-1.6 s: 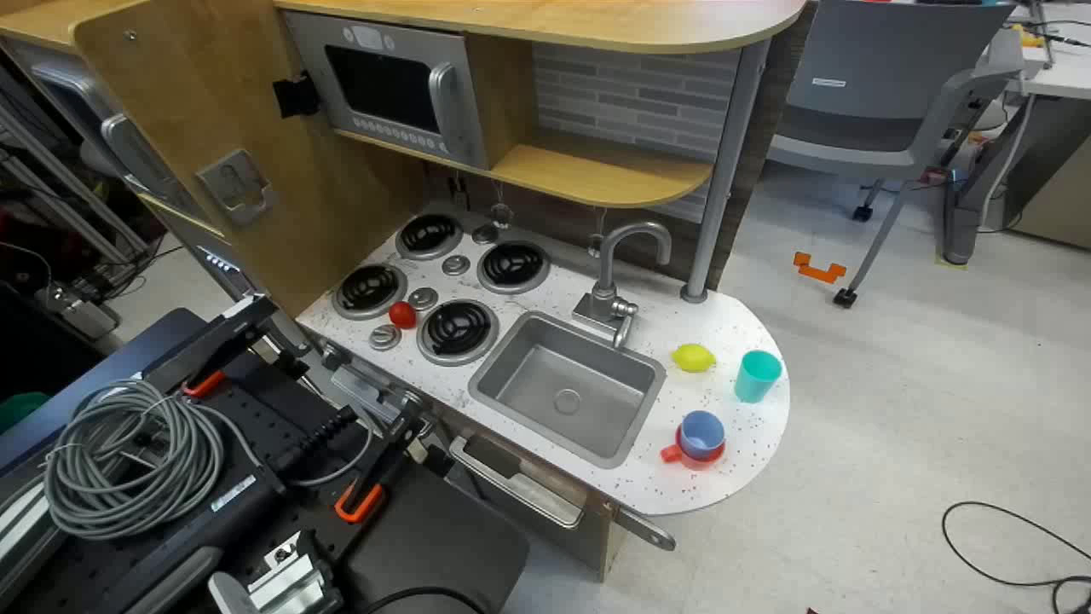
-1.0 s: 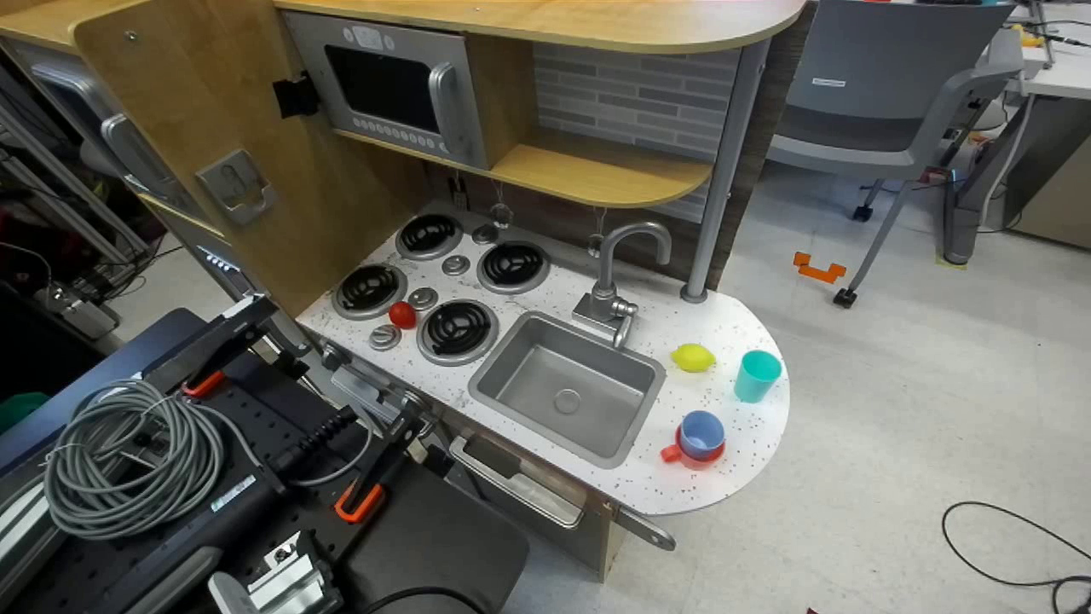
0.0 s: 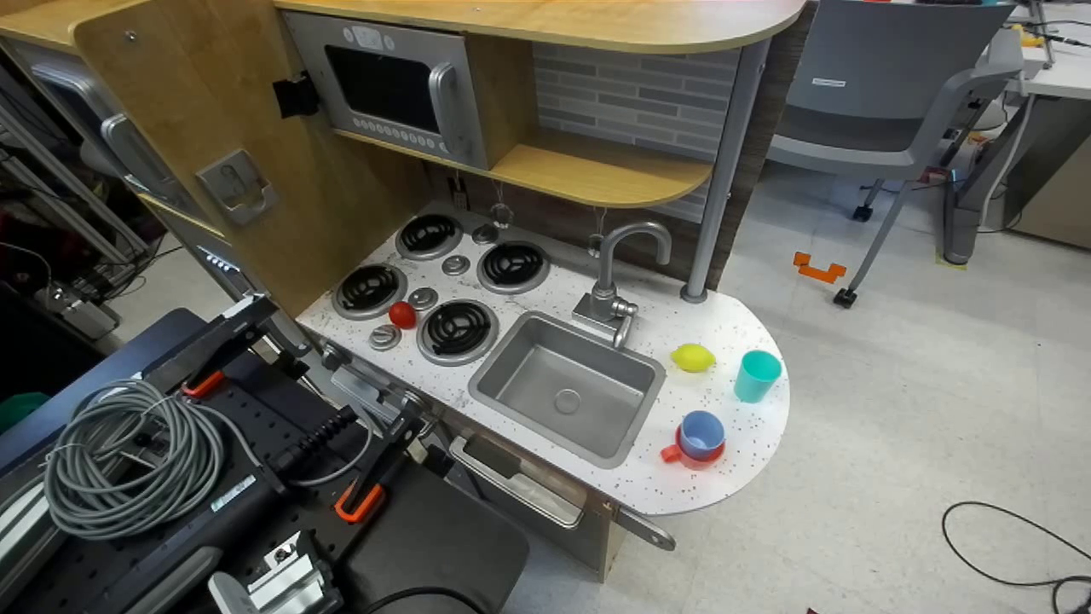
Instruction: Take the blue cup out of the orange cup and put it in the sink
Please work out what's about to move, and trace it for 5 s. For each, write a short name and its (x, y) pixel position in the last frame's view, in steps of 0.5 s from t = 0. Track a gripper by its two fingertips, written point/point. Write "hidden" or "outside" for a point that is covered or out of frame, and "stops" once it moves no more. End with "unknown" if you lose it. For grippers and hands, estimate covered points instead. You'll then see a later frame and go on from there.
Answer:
gripper: outside outside outside (605, 86)/(477, 75) (720, 202)/(600, 179) (734, 304)/(625, 270) (744, 356)/(652, 311) (733, 396)/(653, 359) (739, 431)/(659, 396) (730, 441)/(654, 407) (708, 439)/(638, 409)

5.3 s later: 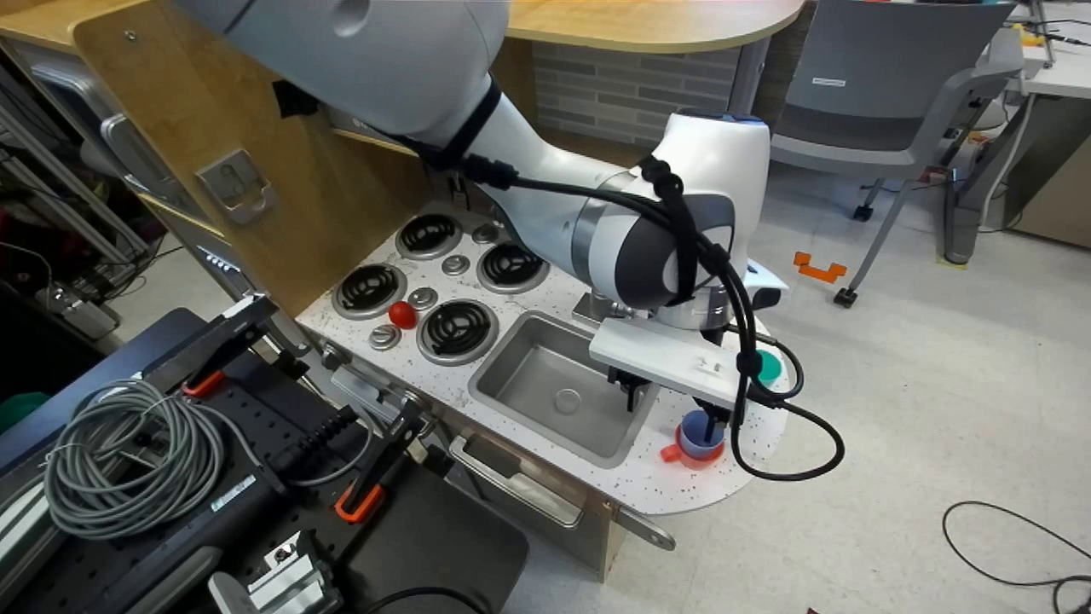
blue cup: (701, 435) (701, 435) (710, 440) (716, 444) (673, 421) (630, 398) (589, 377) (577, 387) (593, 396) (602, 401) (600, 404)
gripper: (703, 436)/(634, 408) (689, 426)/(639, 407) (687, 430)/(676, 425) (699, 434)/(697, 433) (679, 406)/(676, 405) (629, 397)/(627, 396) (571, 366)/(569, 366) (559, 378)/(557, 378) (576, 385)/(574, 384) (585, 389)/(584, 389) (588, 393)/(586, 392)

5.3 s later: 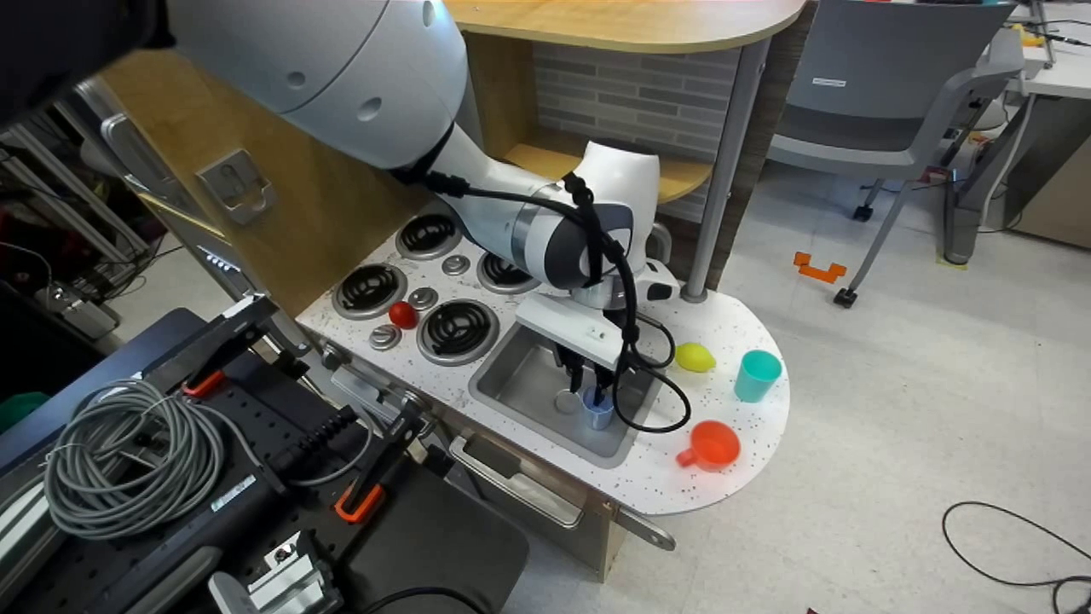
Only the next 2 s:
gripper: (595, 401)/(575, 390) (613, 397)/(567, 371) (605, 407)/(555, 374) (598, 399)/(543, 356) (542, 397)/(474, 341)

